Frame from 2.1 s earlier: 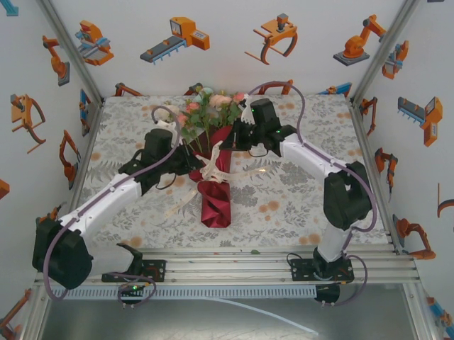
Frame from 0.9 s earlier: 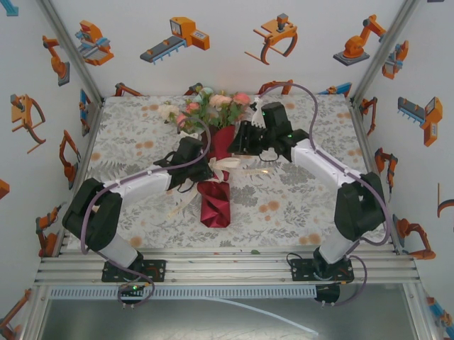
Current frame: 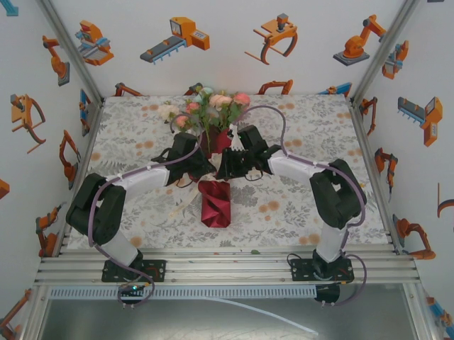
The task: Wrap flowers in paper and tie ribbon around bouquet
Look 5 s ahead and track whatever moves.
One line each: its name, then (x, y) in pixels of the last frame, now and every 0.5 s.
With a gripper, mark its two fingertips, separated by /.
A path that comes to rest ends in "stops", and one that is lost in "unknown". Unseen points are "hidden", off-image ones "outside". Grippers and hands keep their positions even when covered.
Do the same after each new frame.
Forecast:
robot's left gripper: (210, 159)/(210, 159) (210, 157)/(210, 157) (208, 159)/(208, 159) (214, 156)/(214, 156) (219, 162)/(219, 162) (221, 164)/(221, 164) (221, 164)/(221, 164) (221, 164)/(221, 164) (220, 162)/(220, 162) (216, 161)/(218, 159) (211, 155)/(215, 152)
robot's right gripper: (217, 166)/(224, 167) (218, 163)/(218, 163) (217, 161)/(217, 161) (215, 162)/(215, 162) (217, 164)/(219, 164) (228, 157)/(233, 156) (233, 171)/(238, 170) (225, 168)/(232, 165) (223, 165)/(227, 163) (224, 164)/(224, 164) (223, 164)/(223, 164)

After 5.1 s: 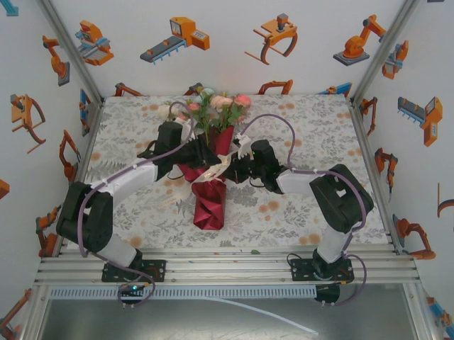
robot's left gripper: (211, 152)/(217, 150) (217, 159)/(222, 159) (219, 162)/(219, 162) (218, 156)/(218, 156) (218, 156)/(218, 156) (218, 156)/(218, 156) (217, 155)/(217, 155) (213, 157)/(214, 157) (223, 143)/(228, 143) (240, 155)/(247, 158) (240, 156)/(240, 156)
robot's right gripper: (223, 164)/(223, 164) (223, 166)/(223, 166) (223, 167)/(223, 167) (227, 170)/(232, 168) (224, 163)/(229, 162) (223, 161)/(227, 160) (223, 163)/(223, 163) (228, 177)/(228, 177) (229, 177)/(229, 177) stops

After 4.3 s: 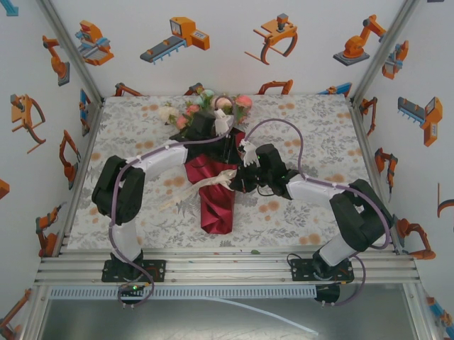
robot's left gripper: (238, 150)/(244, 152) (244, 158)/(245, 159) (224, 144)/(224, 144) (195, 166)/(200, 165) (200, 150)/(208, 150) (199, 151)/(210, 154) (209, 156)/(209, 156) (186, 158)/(186, 158) (175, 167)/(175, 167) (169, 169)/(169, 169) (170, 174)/(170, 174)
robot's right gripper: (230, 176)/(230, 176) (230, 176)/(230, 176) (238, 173)/(238, 173) (240, 176)/(240, 176) (236, 172)/(236, 172) (236, 171)/(236, 171) (235, 166)/(235, 166) (248, 165)/(248, 165) (258, 173)/(258, 173) (263, 174)/(263, 174) (268, 176)/(268, 176)

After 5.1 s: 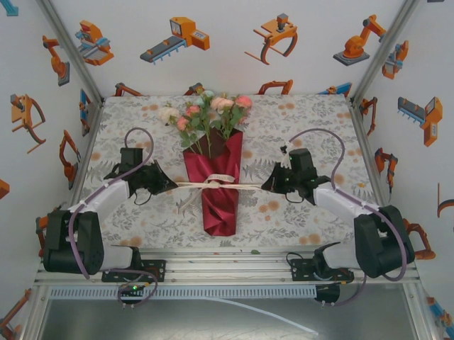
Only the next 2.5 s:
cream ribbon: (213, 185) (208, 185) (203, 185) stops
robot's left gripper: (168, 176)/(168, 176) (162, 172)/(169, 168) (146, 152)/(161, 149) (103, 179)/(129, 167) (109, 180)/(134, 171) (112, 174)/(136, 166)
robot's right gripper: (269, 177)/(269, 177) (277, 175)/(281, 176) (298, 149)/(320, 153) (318, 161)/(343, 169) (315, 162)/(339, 168) (314, 159)/(338, 165)

